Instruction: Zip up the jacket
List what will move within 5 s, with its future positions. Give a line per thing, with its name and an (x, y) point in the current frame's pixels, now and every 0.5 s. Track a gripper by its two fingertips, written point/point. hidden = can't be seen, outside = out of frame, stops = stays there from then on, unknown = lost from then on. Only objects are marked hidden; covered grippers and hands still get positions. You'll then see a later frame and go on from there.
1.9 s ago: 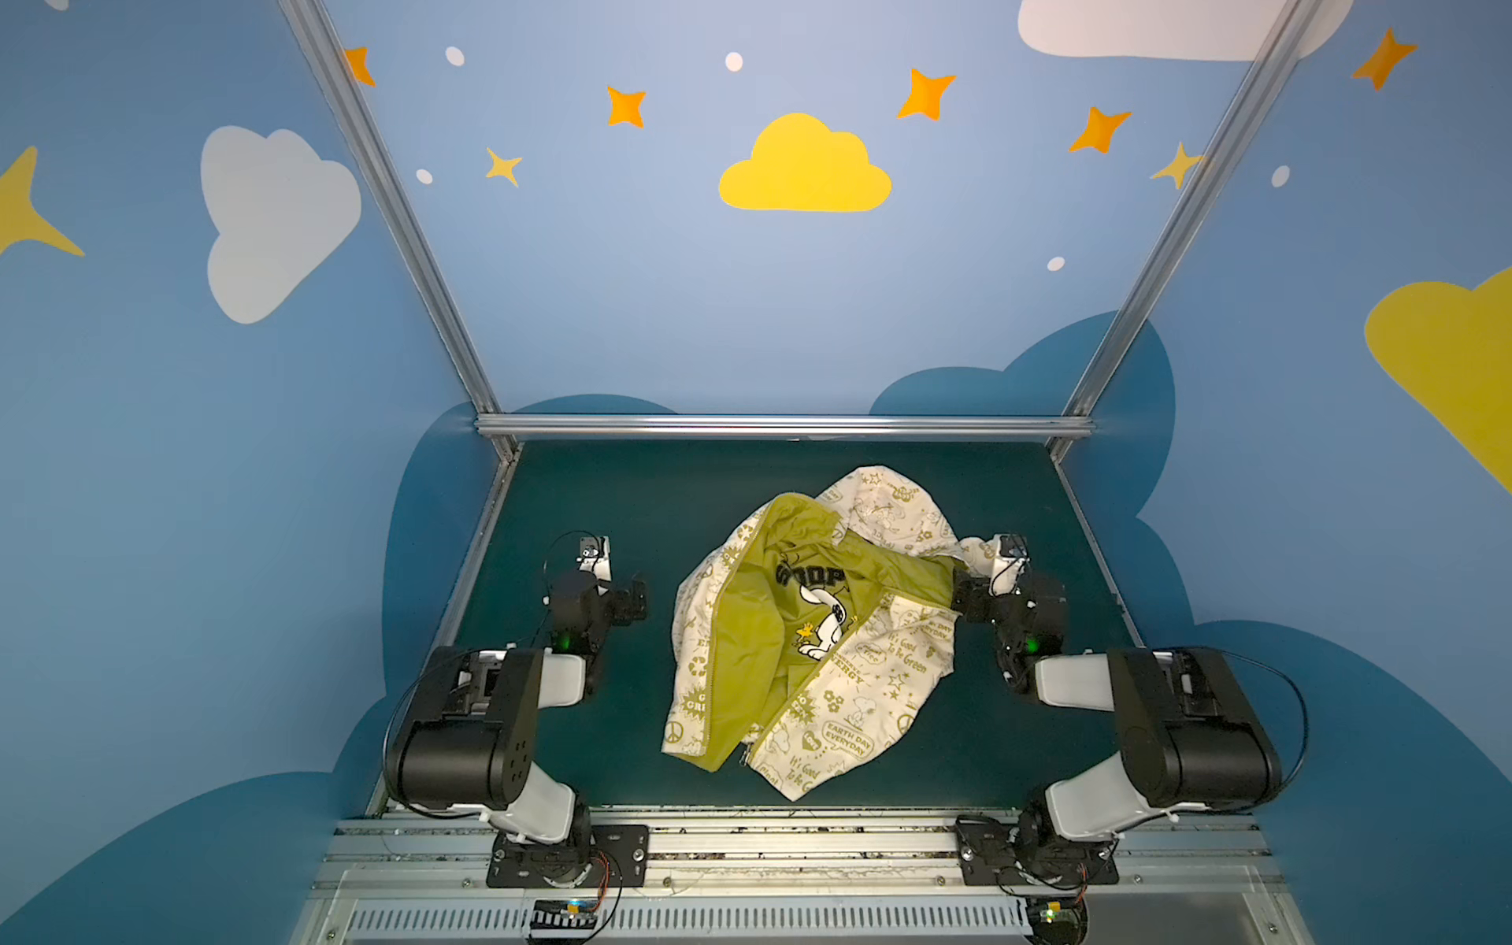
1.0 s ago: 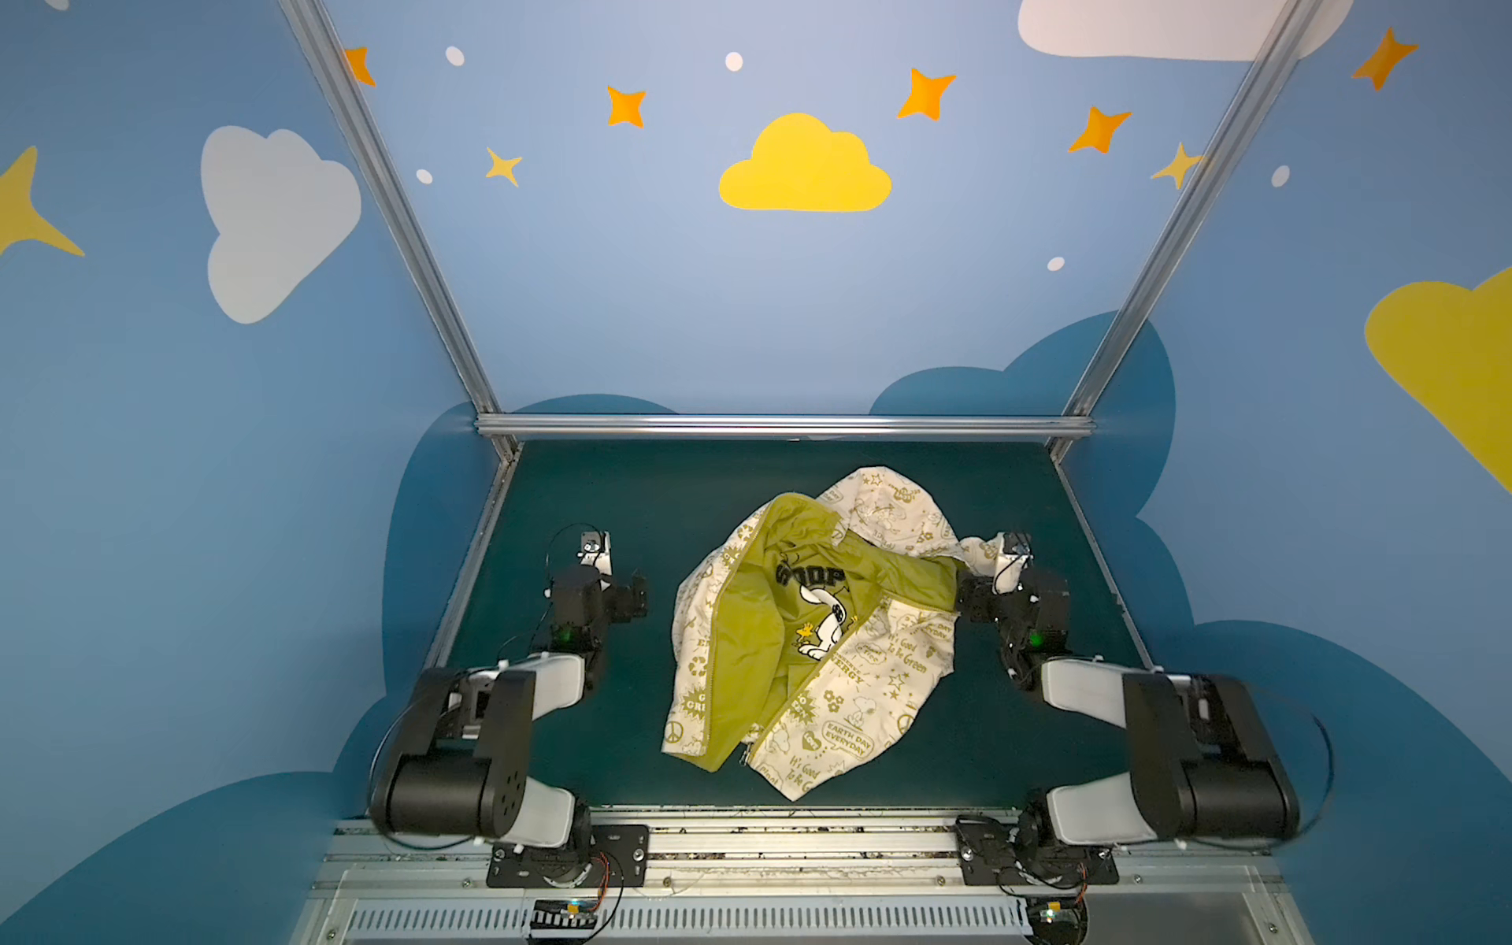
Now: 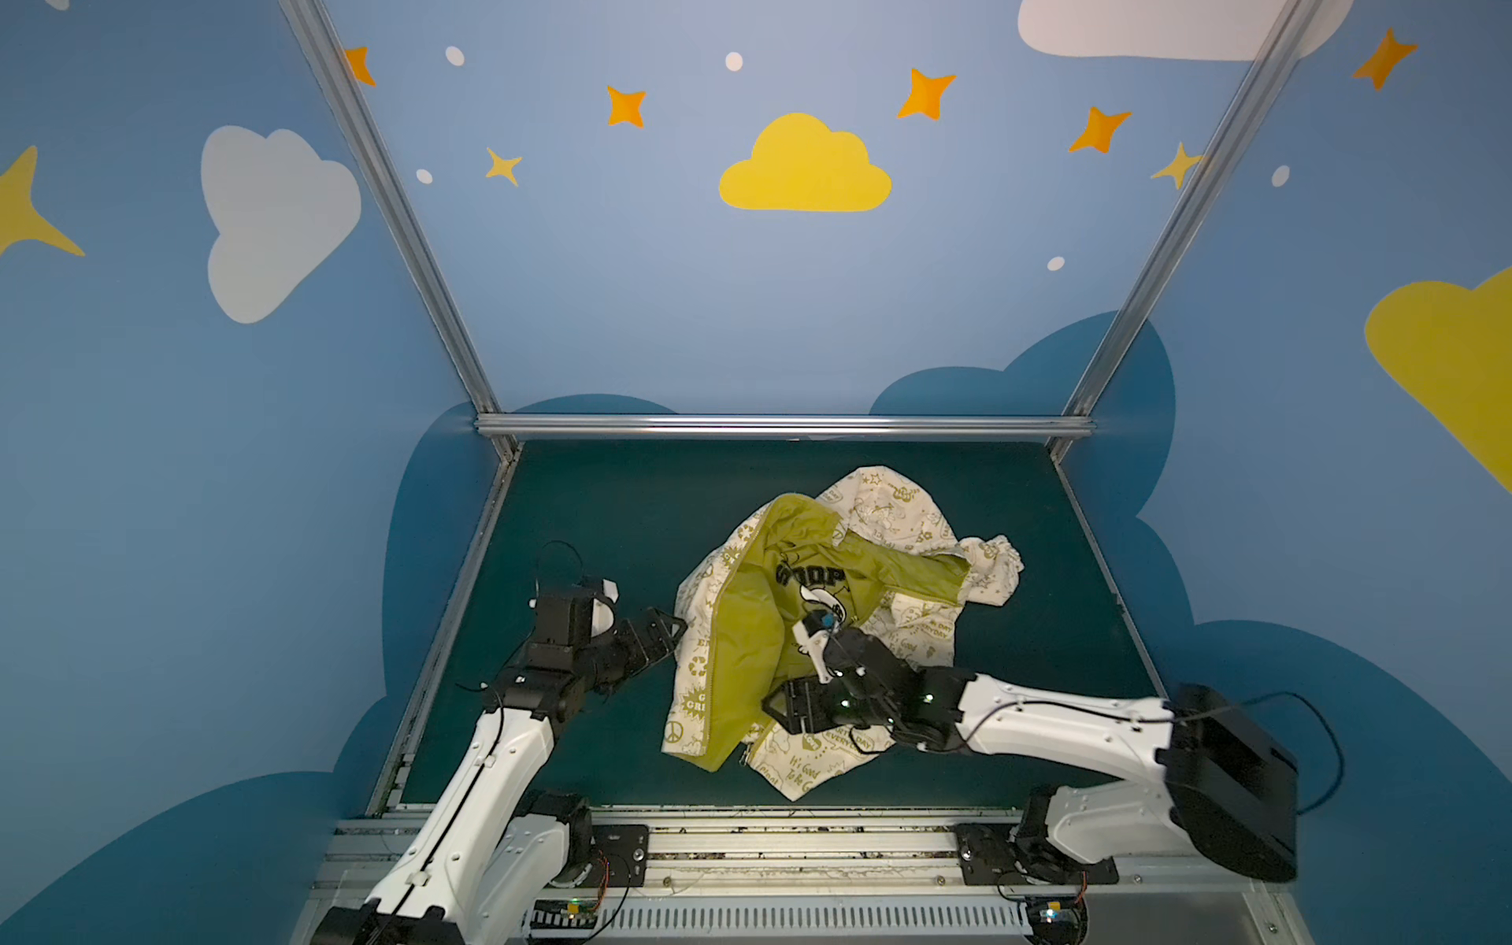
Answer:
robot's left gripper: (644, 655)/(684, 626) (636, 671)/(671, 636) (632, 675)/(668, 638) (630, 669)/(665, 632) (660, 639)/(678, 602) (671, 635)/(688, 600) (655, 634)/(680, 600) (671, 645)/(693, 609) (702, 655)/(717, 616) (698, 635)/(705, 596) (698, 617)/(699, 607)
robot's right gripper: (767, 702)/(802, 694) (708, 696)/(728, 692) (694, 695)/(708, 693) (691, 696)/(691, 696) (691, 644)/(691, 644) (701, 624)/(701, 624) (693, 636)/(693, 636) (681, 597)/(681, 597) (692, 579)/(692, 579) (718, 586)/(718, 586) (736, 591)/(736, 591)

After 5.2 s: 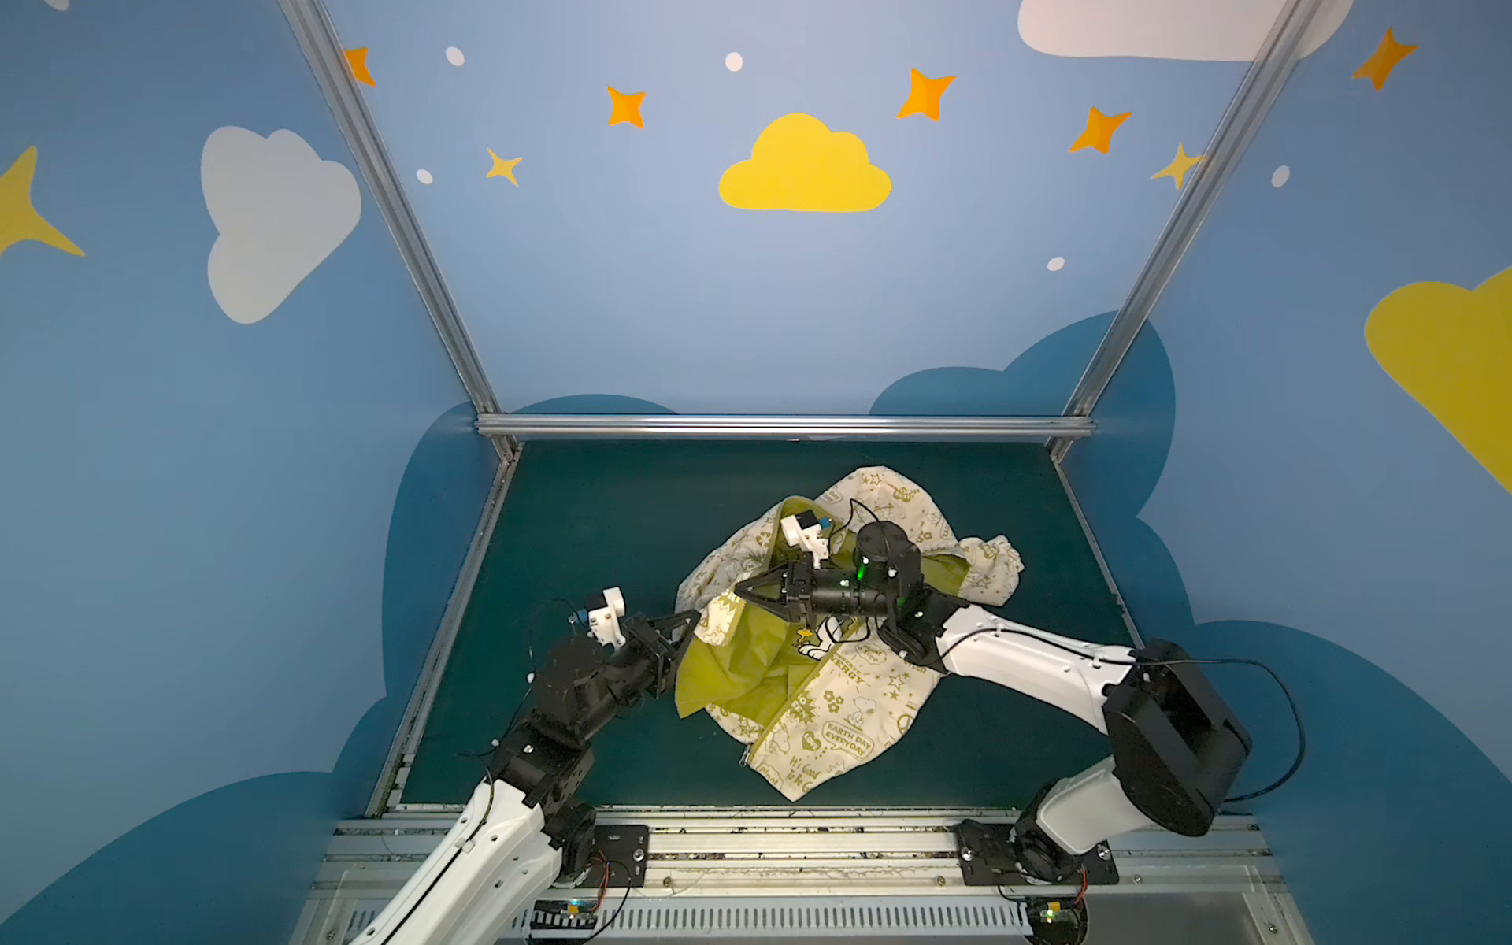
robot's left gripper: (697, 614)/(697, 614) (699, 612)/(699, 612) (701, 620)/(703, 611) (701, 627)/(707, 605) (702, 625)/(706, 610) (701, 628)/(706, 611) (706, 625)/(707, 621) (703, 630)/(703, 630) (680, 618)/(680, 618) (668, 607)/(668, 607) (660, 602)/(660, 602)
robot's right gripper: (736, 589)/(736, 589) (717, 575)/(717, 575) (711, 591)/(711, 591) (709, 595)/(709, 595) (708, 597)/(708, 597) (709, 599)/(709, 599) (704, 594)/(705, 594) (733, 594)/(746, 609) (792, 724)/(824, 751) (761, 742)/(792, 770) (767, 761)/(797, 787)

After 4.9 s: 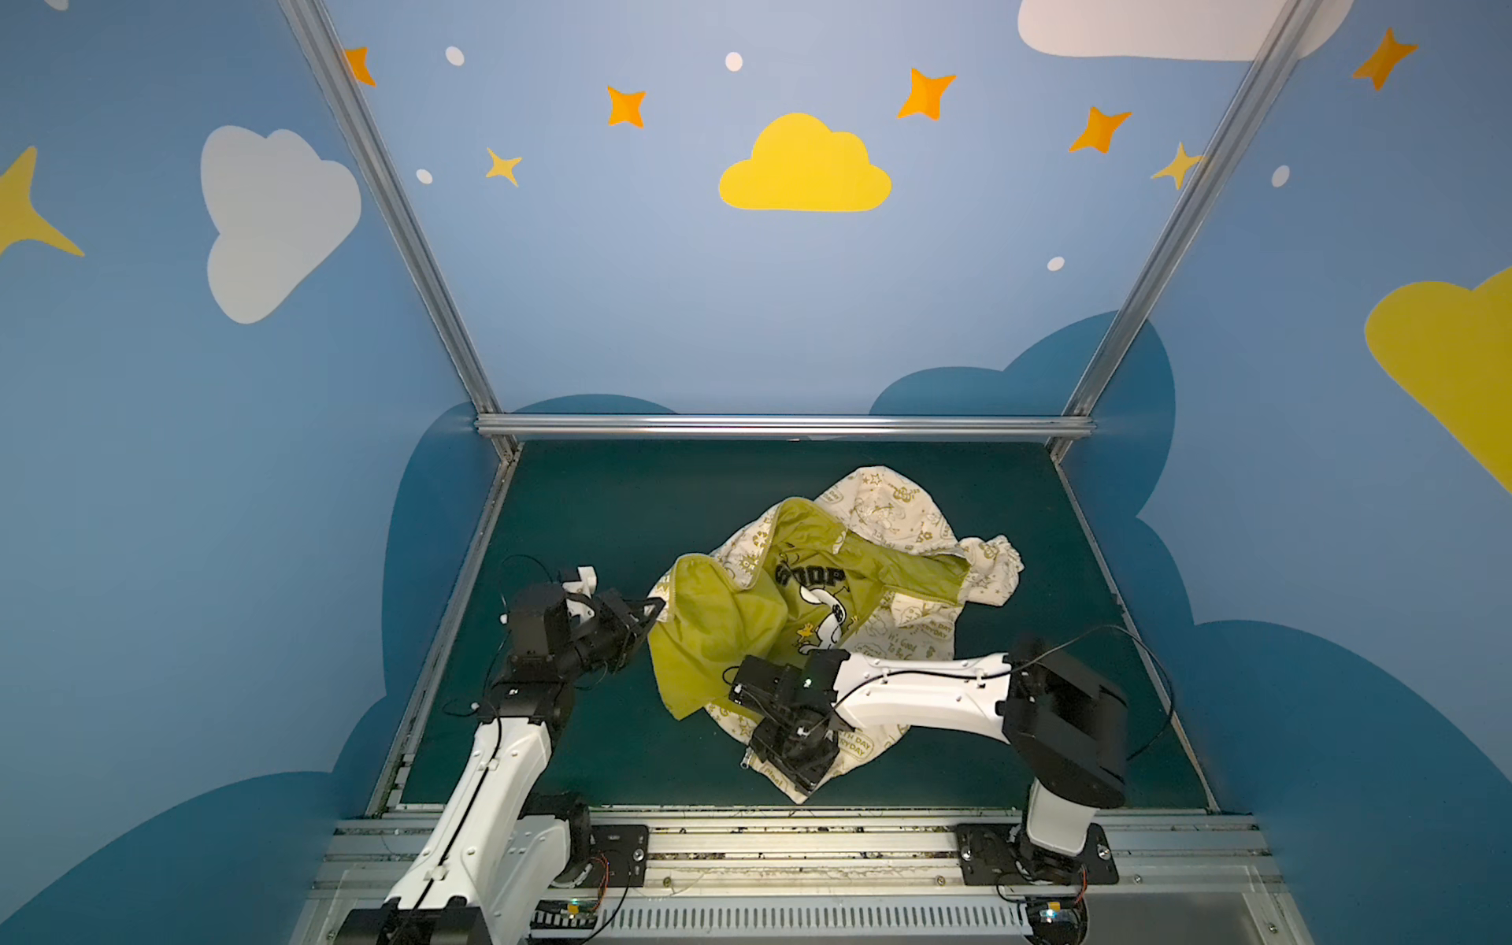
green and cream patterned jacket: (822, 619) (820, 619) (820, 621) (822, 614) (827, 607) (829, 602) (822, 584) (825, 597) stops
robot's left gripper: (662, 603)/(662, 603) (653, 603)/(653, 603) (648, 622)/(648, 622) (658, 614)/(658, 614) (685, 602)/(685, 602) (726, 604)/(726, 604) (719, 520)/(719, 520) (724, 599)/(724, 599) (708, 625)/(708, 625) (721, 631)/(721, 631) (722, 629)/(722, 629)
robot's right gripper: (767, 761)/(797, 787) (767, 763)/(785, 779) (769, 767)/(769, 767) (780, 718)/(780, 718) (783, 660)/(783, 660) (833, 596)/(833, 596) (848, 459)/(848, 459) (877, 685)/(877, 685) (893, 725)/(893, 725) (898, 729)/(922, 745) (891, 734)/(909, 744)

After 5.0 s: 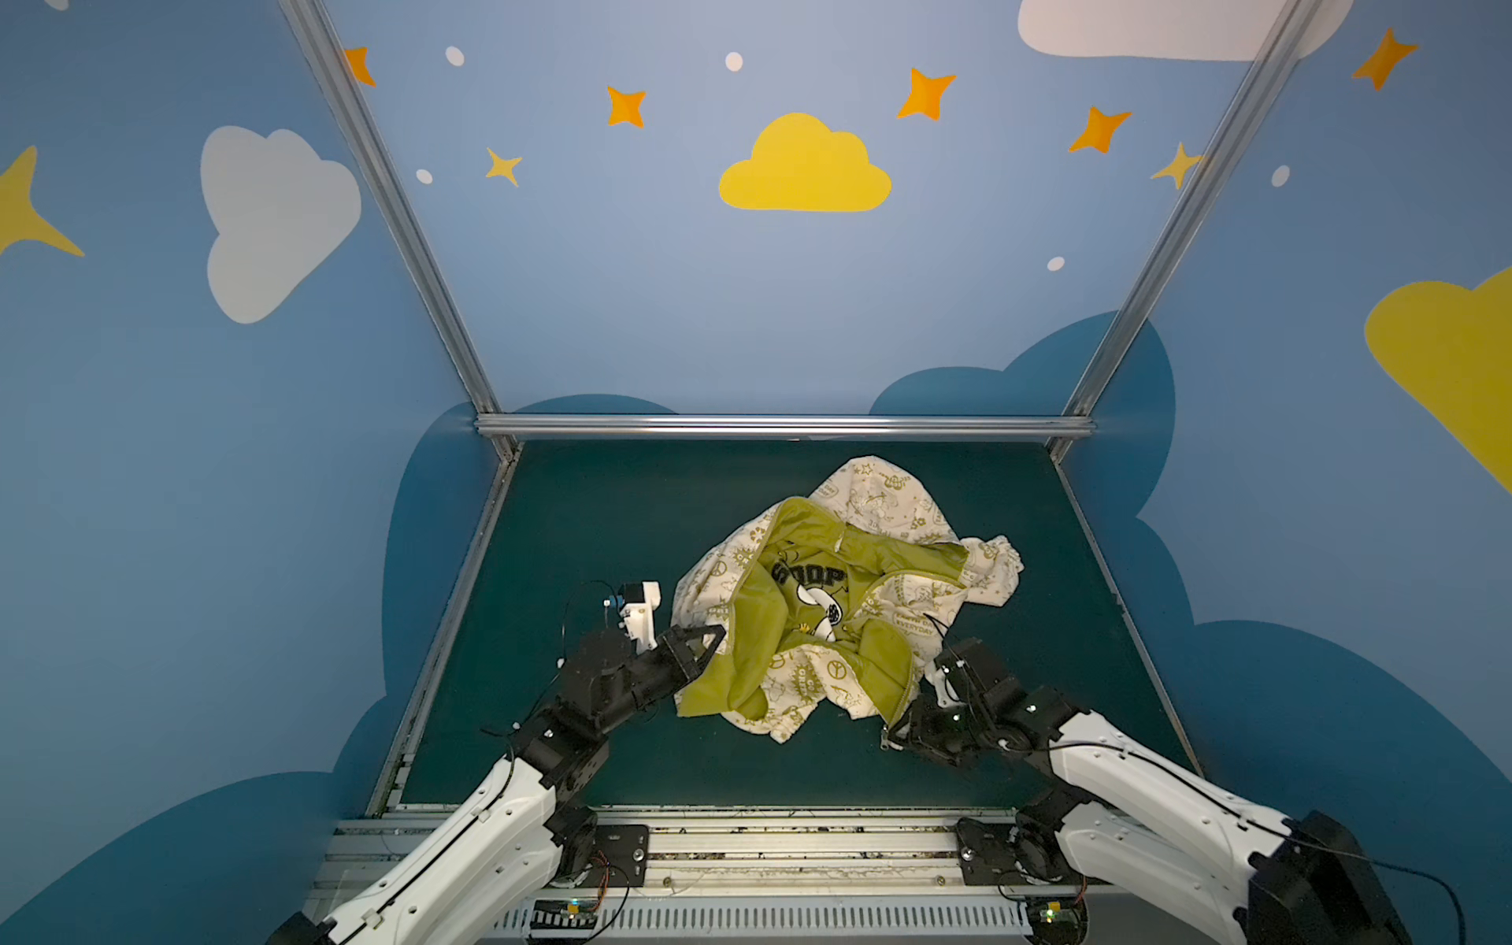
robot's left gripper: (722, 630)/(722, 630) (725, 627)/(725, 627) (747, 603)/(747, 603) (766, 593)/(766, 593) (780, 595)/(780, 595) stops
robot's right gripper: (892, 735)/(911, 745) (891, 730)/(891, 730) (876, 657)/(876, 657) (847, 631)/(847, 631) (819, 626)/(819, 626) (806, 638)/(806, 638) (805, 633)/(805, 633) stops

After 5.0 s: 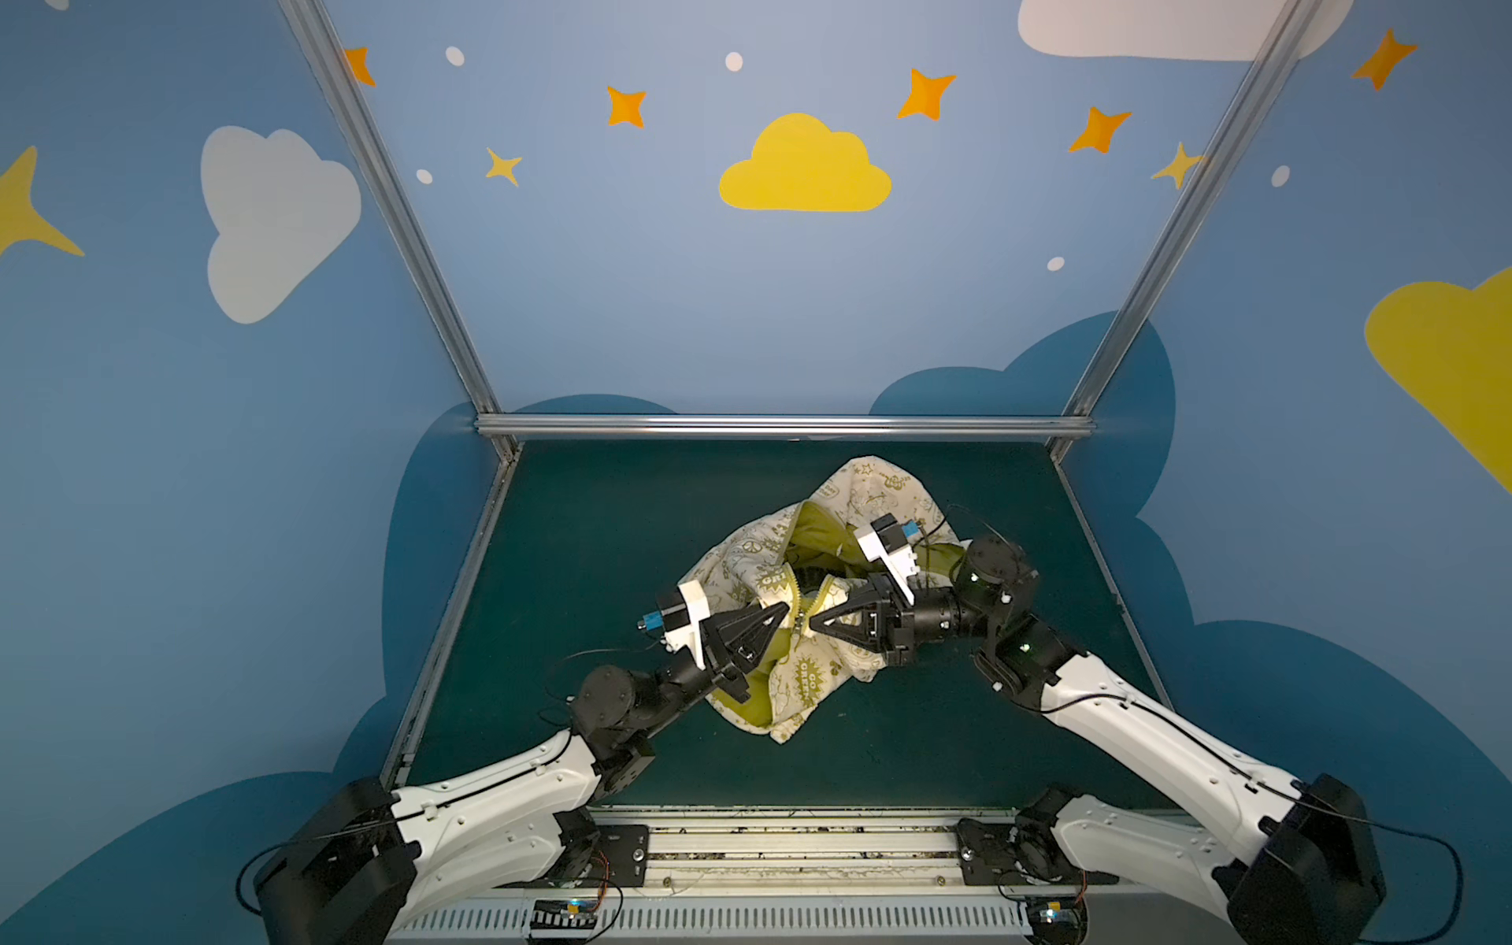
robot's right gripper: (810, 623)/(810, 623) (815, 612)/(815, 612) (819, 609)/(819, 609) (815, 598)/(815, 598) (817, 603)/(817, 603) (806, 610)/(816, 612) (831, 633)/(857, 637) (863, 656)/(897, 641) (812, 667)/(835, 625) (793, 657)/(817, 617) (787, 659)/(808, 622)

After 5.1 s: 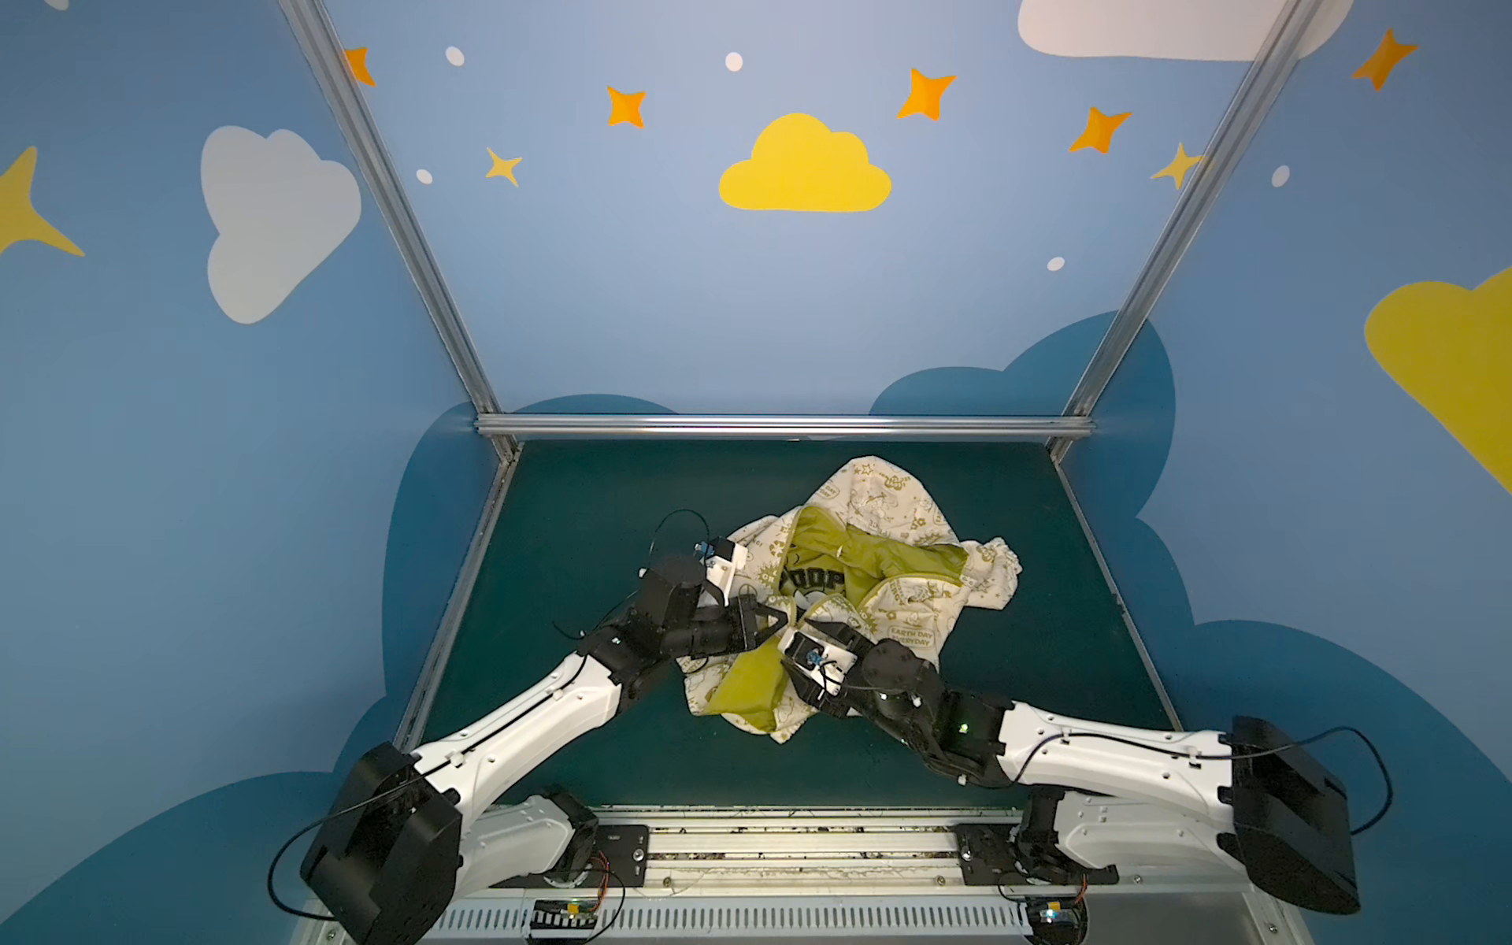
robot's right gripper: (785, 658)/(807, 621) (782, 646)/(804, 612) (787, 643)/(804, 618) (788, 649)/(808, 618) (790, 652)/(811, 619) (792, 646)/(807, 623) (797, 640)/(805, 627) (804, 631)/(804, 631) (809, 619)/(809, 619) (798, 622)/(798, 622) (793, 637)/(793, 637)

